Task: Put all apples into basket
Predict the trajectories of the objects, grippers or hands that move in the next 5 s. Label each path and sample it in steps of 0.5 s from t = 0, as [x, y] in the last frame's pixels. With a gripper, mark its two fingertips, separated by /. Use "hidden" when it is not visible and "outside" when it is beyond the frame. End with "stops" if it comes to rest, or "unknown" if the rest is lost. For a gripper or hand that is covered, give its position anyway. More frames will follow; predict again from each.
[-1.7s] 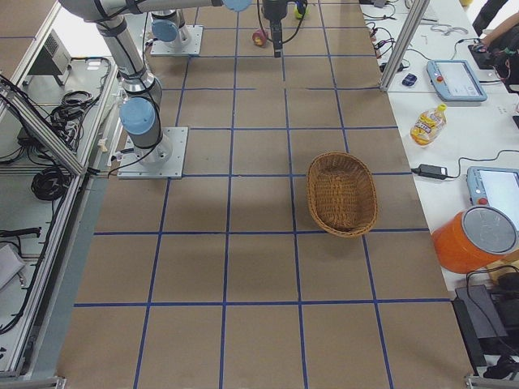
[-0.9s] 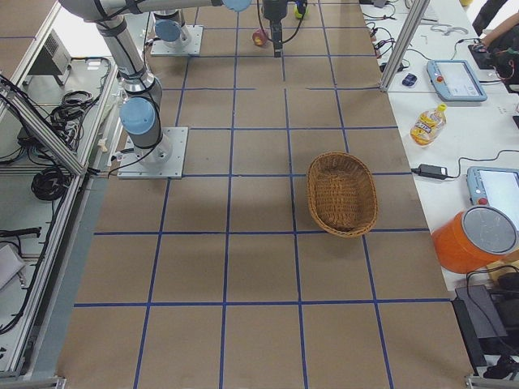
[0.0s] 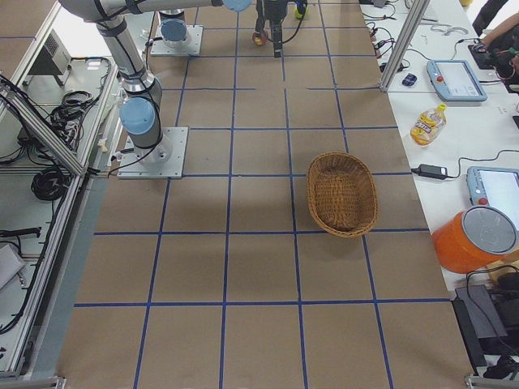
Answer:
red-yellow apple: [259, 38] [263, 49] [266, 60] [269, 72] [265, 85] [263, 96] [263, 96] [263, 96] [262, 96] [261, 95] [276, 95]
robot's left gripper: [262, 28]/[258, 37] [264, 34]/[261, 42] [271, 38]/[270, 45] [269, 71]/[273, 75] [262, 90]/[266, 95] [278, 64]/[285, 72] [291, 16]/[292, 27] outside outside/[269, 2] [273, 7]/[266, 12] [272, 9]/[266, 13]
robot's right gripper: [276, 42]/[278, 57] [276, 42]/[278, 57] [276, 42]/[278, 57] [276, 42]/[278, 57] [276, 41]/[279, 56] [278, 42]/[279, 57] [279, 53]/[280, 68] [271, 72]/[277, 86] [263, 80]/[271, 92] [261, 87]/[268, 98] [270, 89]/[275, 98]

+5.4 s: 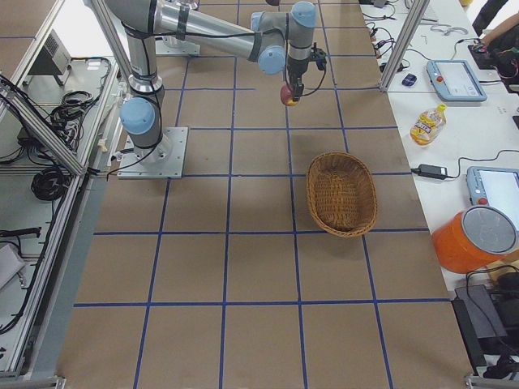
red-yellow apple: [289, 96] [313, 134] [332, 165] [342, 179] [351, 193] [359, 205] stops
dark red apple: hidden hidden [284, 50] [282, 65] [280, 79] [278, 91] [278, 91] [278, 91] [278, 91] [287, 91] [298, 91]
robot's left gripper: [275, 1]/[271, 5] [281, 16]/[279, 21] [283, 62]/[284, 69] [278, 85]/[279, 94] [292, 66]/[292, 76] [309, 23]/[309, 32] outside outside outside/[301, 7] [299, 7]/[297, 13] outside/[298, 1]
robot's right gripper: [291, 89]/[294, 100] [325, 121]/[327, 134] [338, 166]/[343, 182] [349, 187]/[358, 202] [336, 181]/[346, 199] [322, 140]/[331, 160] [312, 91]/[314, 110] [297, 72]/[294, 88] [282, 80]/[280, 95] [281, 86]/[280, 99] [296, 87]/[295, 98]

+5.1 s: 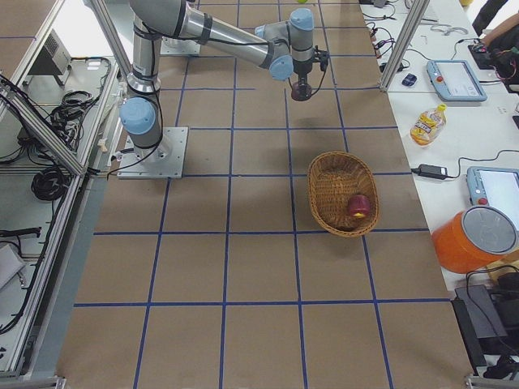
dark red apple: [301, 92] [320, 130] [336, 166] [340, 190] [334, 192] stops
green apple: hidden hidden [287, 62] [273, 93] [273, 96] [273, 97] [273, 97] [273, 97] [275, 97] [279, 96] [315, 95]
robot's left gripper: outside [297, 13]/[297, 18] [278, 64]/[280, 72] [269, 90]/[271, 99] [280, 76]/[281, 87] [297, 12]/[298, 23] outside outside outside outside outside
robot's right gripper: [302, 87]/[302, 99] [329, 114]/[334, 127] [335, 167]/[342, 182] [340, 179]/[350, 198] [330, 159]/[339, 179] [315, 106]/[320, 126] [299, 76]/[302, 92] [282, 80]/[284, 95] [276, 91]/[278, 105] [281, 91]/[283, 101] [317, 84]/[321, 94]

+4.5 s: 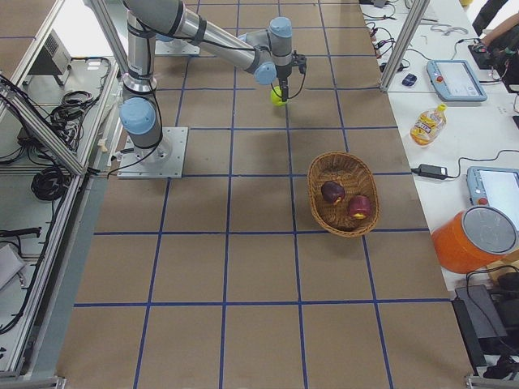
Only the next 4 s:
green apple: [279, 96] [318, 95] [338, 132] [342, 164] [351, 186] [355, 190] stops
robot's right gripper: [283, 90]/[285, 100] [321, 85]/[324, 95] [341, 123]/[351, 134] [347, 153]/[357, 166] [334, 143]/[346, 161] [308, 94]/[313, 115] [288, 48]/[287, 66] [278, 32]/[277, 48] [277, 37]/[277, 52]

